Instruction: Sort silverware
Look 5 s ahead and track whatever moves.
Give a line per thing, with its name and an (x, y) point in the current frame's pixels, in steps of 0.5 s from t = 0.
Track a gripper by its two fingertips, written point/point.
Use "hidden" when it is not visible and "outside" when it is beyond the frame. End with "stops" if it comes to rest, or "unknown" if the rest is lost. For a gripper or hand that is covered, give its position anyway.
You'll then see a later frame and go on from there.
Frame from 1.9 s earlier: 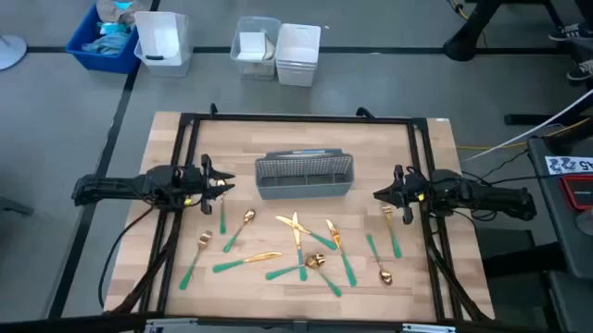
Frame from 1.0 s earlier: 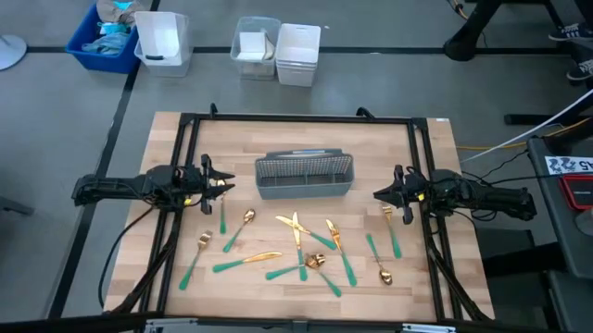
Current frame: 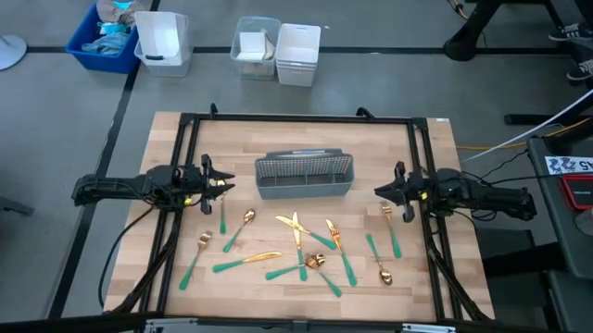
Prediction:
gold fork with green handle: (391, 229) (391, 229) (391, 229) (391, 229) (391, 229) (391, 229) (390, 229) (386, 227) (370, 217) (347, 195) (335, 165)
robot's right gripper: (374, 193)/(374, 191) (383, 185)/(382, 183) (373, 187)/(373, 185) (369, 206)/(372, 202) (384, 218)/(392, 211) (384, 224)/(392, 218) (384, 223)/(392, 217) (386, 220)/(386, 220) (370, 215)/(371, 215) (334, 183)/(335, 182) (335, 154)/(335, 153)

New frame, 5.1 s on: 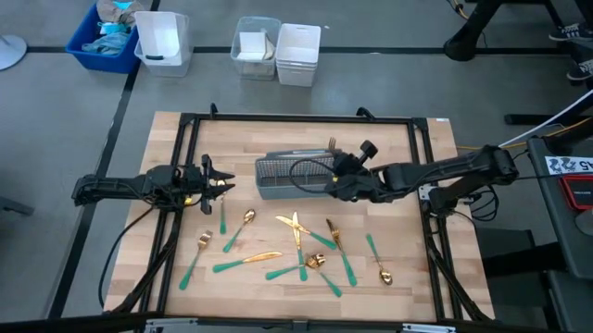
gold spoon with green handle: (222, 205) (222, 205) (222, 205) (222, 205) (222, 205) (222, 205) (222, 206) (220, 207) (229, 207) (245, 179) (259, 164)
robot's left gripper: (235, 178)/(235, 185) (235, 177)/(235, 184) (225, 179)/(225, 185) (227, 204)/(229, 207) (218, 217)/(223, 218) (216, 201)/(221, 202) (220, 203)/(226, 204) (219, 204)/(220, 204) (233, 205)/(233, 205) (254, 185)/(254, 185) (264, 160)/(264, 160)
robot's right gripper: (335, 155)/(335, 155) (335, 161)/(336, 160) (333, 166)/(337, 160) (332, 171)/(335, 164) (340, 171)/(342, 164) (346, 171)/(348, 164) (347, 172)/(349, 164) (347, 172)/(349, 164) (347, 174)/(349, 167) stops

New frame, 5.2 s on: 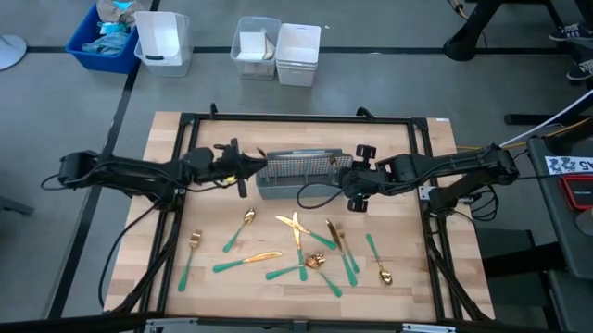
gold spoon with green handle: (264, 166) (269, 175) (275, 184) stops
robot's left gripper: (268, 163)/(268, 164) (269, 166)/(270, 173) (255, 180)/(253, 185) (235, 219)/(236, 219) (234, 229)/(238, 231) (239, 221)/(243, 226) (241, 220)/(244, 225) (240, 220)/(244, 225) (241, 220)/(245, 225) (241, 220)/(245, 225) (256, 224)/(259, 230)
robot's right gripper: (345, 179)/(346, 172) (345, 179)/(346, 172) (345, 182)/(346, 175) (345, 182)/(346, 175) (342, 182)/(343, 175) (360, 190)/(363, 183) (372, 229)/(377, 224) (372, 257)/(376, 253) (375, 261)/(380, 256) (378, 261)/(379, 259) (371, 256)/(372, 255)

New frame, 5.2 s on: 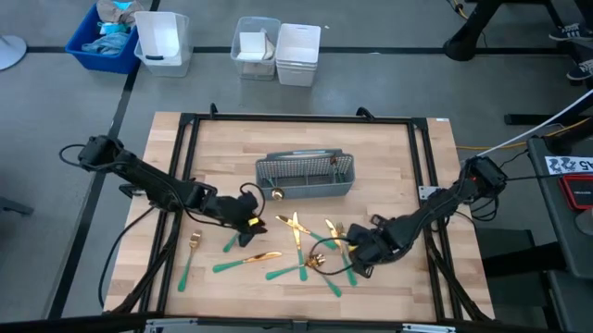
gold spoon with green handle: hidden hidden (303, 202) (297, 196) (291, 190) (288, 189) (284, 189) (281, 190) (277, 179) (277, 174) (279, 172)
robot's left gripper: (266, 226)/(268, 231) (280, 216)/(280, 223) (281, 204)/(282, 212) (288, 193)/(290, 202) (287, 187)/(290, 196) (290, 183)/(292, 189) (290, 184)/(290, 184) (290, 184)/(290, 184) (265, 169)/(266, 169) stops
robot's right gripper: (360, 248)/(360, 247) (320, 219)/(320, 218) (293, 197)/(294, 196) (284, 183)/(285, 183) (284, 182)/(284, 182) (282, 182)/(282, 182) (282, 184)/(282, 183) (286, 187)/(289, 180) (307, 197)/(310, 188) (277, 206)/(278, 197) (272, 174)/(275, 166)

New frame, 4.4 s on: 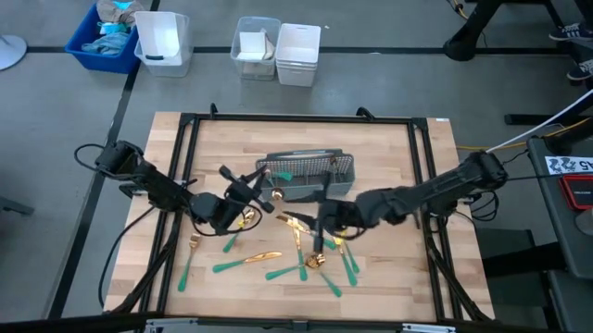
gold spoon with green handle: (277, 175) (279, 172) (280, 170) (277, 174) (271, 178) (267, 177) (262, 178) (258, 180) (254, 181) (262, 184) (270, 187)
robot's left gripper: (267, 168)/(267, 168) (268, 171)/(268, 171) (267, 174)/(267, 174) (266, 177)/(266, 177) (261, 175)/(261, 175) (260, 171)/(260, 171) (247, 161)/(247, 161) (248, 171)/(248, 171) (244, 178)/(244, 178) (245, 180)/(245, 181) (245, 176)/(245, 180)
robot's right gripper: (283, 209)/(284, 200) (269, 179)/(272, 171) (283, 163)/(287, 156) (286, 161)/(290, 155) (288, 157)/(292, 150) (305, 147)/(310, 140) (312, 157)/(315, 149) (311, 185)/(312, 177) (314, 189)/(316, 181) stops

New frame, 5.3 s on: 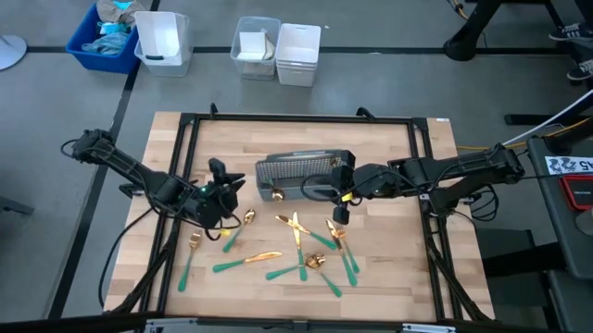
gold spoon with green handle: (239, 230) (239, 230) (239, 230) (239, 230) (241, 232) (252, 233) (266, 204) (274, 169) (282, 170) (282, 174) (280, 177)
robot's left gripper: (245, 175)/(245, 180) (244, 215)/(245, 220) (242, 226)/(244, 230) (242, 223)/(244, 227) (245, 227)/(245, 227) (259, 233)/(259, 233) (272, 197)/(272, 197) (275, 159)/(275, 159) (284, 166)/(284, 166) (281, 171)/(281, 172) (278, 173)/(279, 175)
robot's right gripper: (314, 191)/(316, 184) (318, 197)/(319, 190) (332, 212)/(334, 207) (342, 235)/(345, 229) (344, 239)/(347, 233) (345, 238)/(347, 233) (343, 239)/(346, 234) (344, 243)/(347, 238) stops

